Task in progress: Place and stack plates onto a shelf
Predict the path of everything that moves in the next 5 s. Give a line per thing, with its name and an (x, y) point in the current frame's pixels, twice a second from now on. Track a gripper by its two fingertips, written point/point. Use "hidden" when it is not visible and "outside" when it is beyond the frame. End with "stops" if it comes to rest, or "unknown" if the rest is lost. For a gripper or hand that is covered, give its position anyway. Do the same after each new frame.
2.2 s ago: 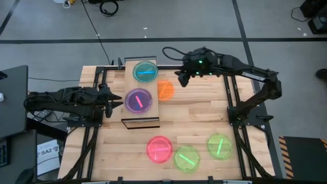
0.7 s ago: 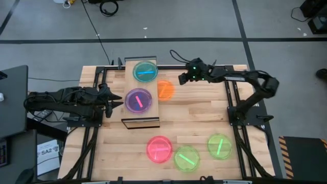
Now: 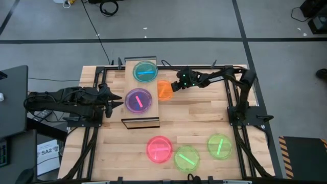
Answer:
orange translucent plate: (163, 90) (162, 90) (163, 90) (164, 92) (164, 94) (167, 88) (172, 78) (175, 67) (173, 61) (171, 59) (161, 60)
robot's right gripper: (171, 87)/(175, 85) (170, 88)/(173, 87) (170, 88)/(173, 87) (171, 88)/(172, 88) (172, 88)/(172, 88) (175, 83)/(175, 83) (182, 70)/(182, 70) (186, 63)/(186, 63) (184, 57)/(184, 57) (183, 56)/(183, 56) (173, 56)/(173, 56)

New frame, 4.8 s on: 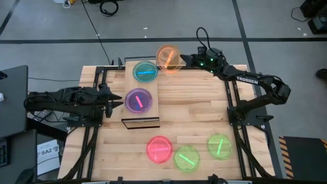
orange translucent plate: (169, 58) (151, 62) (145, 69) (145, 70) (145, 70) (145, 71) (145, 72) (144, 72) stops
robot's left gripper: (123, 98)/(124, 103) (123, 98)/(124, 103) (123, 98)/(124, 103) (123, 98)/(124, 103) (123, 98)/(124, 103) (123, 98)/(124, 103) (123, 98)/(124, 103) (123, 98)/(124, 103) (123, 98)/(124, 103) (127, 95)/(127, 100) (142, 108)/(141, 113)
robot's right gripper: (181, 55)/(181, 55) (161, 57)/(161, 57) (154, 63)/(154, 63) (154, 63)/(155, 63) (154, 63)/(155, 62) (154, 61)/(156, 60) (160, 66)/(162, 65) (156, 70)/(158, 70) (156, 69)/(158, 68) (159, 71)/(161, 70) (176, 72)/(177, 71)

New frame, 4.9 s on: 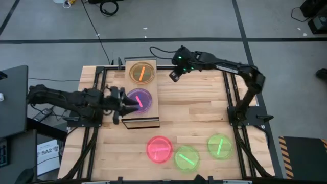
robot's left gripper: (139, 104)/(139, 109) (148, 125)/(148, 130) (151, 144)/(154, 149) (140, 150)/(144, 154) (142, 147)/(147, 150) (145, 144)/(150, 147) (146, 145)/(151, 148) (146, 146)/(150, 148) (147, 147)/(149, 148) stops
robot's right gripper: (173, 72)/(175, 70) (191, 78)/(192, 76) (198, 88)/(199, 86) (196, 91)/(197, 89) stops

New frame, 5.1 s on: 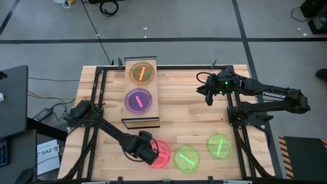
pink translucent plate: (157, 154) (157, 154) (160, 141) (153, 124) (141, 109) (132, 100) (134, 100) (137, 100) stops
robot's left gripper: (147, 148)/(147, 148) (147, 147)/(147, 147) (147, 134)/(147, 134) (140, 118)/(140, 118) (128, 104)/(128, 104) (118, 95)/(119, 95) (120, 94)/(120, 94) (126, 96)/(126, 96) (125, 95)/(126, 95) (126, 96)/(126, 96) (125, 97)/(127, 97)

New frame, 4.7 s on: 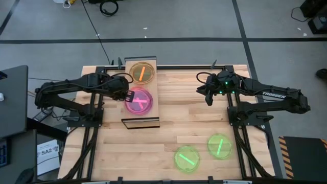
robot's left gripper: (126, 96)/(126, 97) (125, 96)/(128, 97) (124, 96)/(129, 97) (124, 95)/(129, 97) (124, 96)/(129, 97) (127, 99)/(132, 101) (141, 108)/(144, 111) (148, 122)/(150, 127) (156, 129)/(158, 134) stops
robot's right gripper: (196, 91)/(197, 89) (196, 91)/(197, 89) (195, 93)/(195, 91) (194, 95)/(195, 93) (195, 105)/(195, 103) (206, 125)/(205, 123) (208, 129)/(207, 127) (210, 131)/(209, 127) (212, 137)/(210, 132) stops

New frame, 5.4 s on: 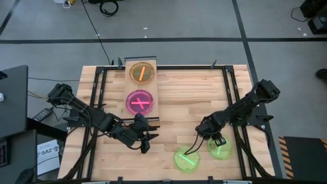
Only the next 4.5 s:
green translucent plate: (220, 147) (221, 149) (221, 149) (220, 148) (219, 146) (211, 144) (202, 142) (188, 140) (174, 137) (169, 135)
robot's left gripper: (157, 129)/(159, 135) (157, 129)/(159, 135) (157, 129)/(159, 135) (157, 129)/(159, 134) (157, 129)/(159, 134) (157, 129)/(159, 134) (157, 129)/(159, 135) (158, 128)/(160, 134) (159, 123)/(161, 128) (160, 120)/(162, 124)
robot's right gripper: (214, 138)/(212, 134) (215, 138)/(214, 137) (214, 138)/(214, 137) (215, 137)/(215, 137) (214, 134)/(214, 134) (210, 132)/(210, 132) (203, 129)/(203, 129) (191, 127)/(191, 127) (178, 124)/(178, 124) (176, 121)/(176, 121)

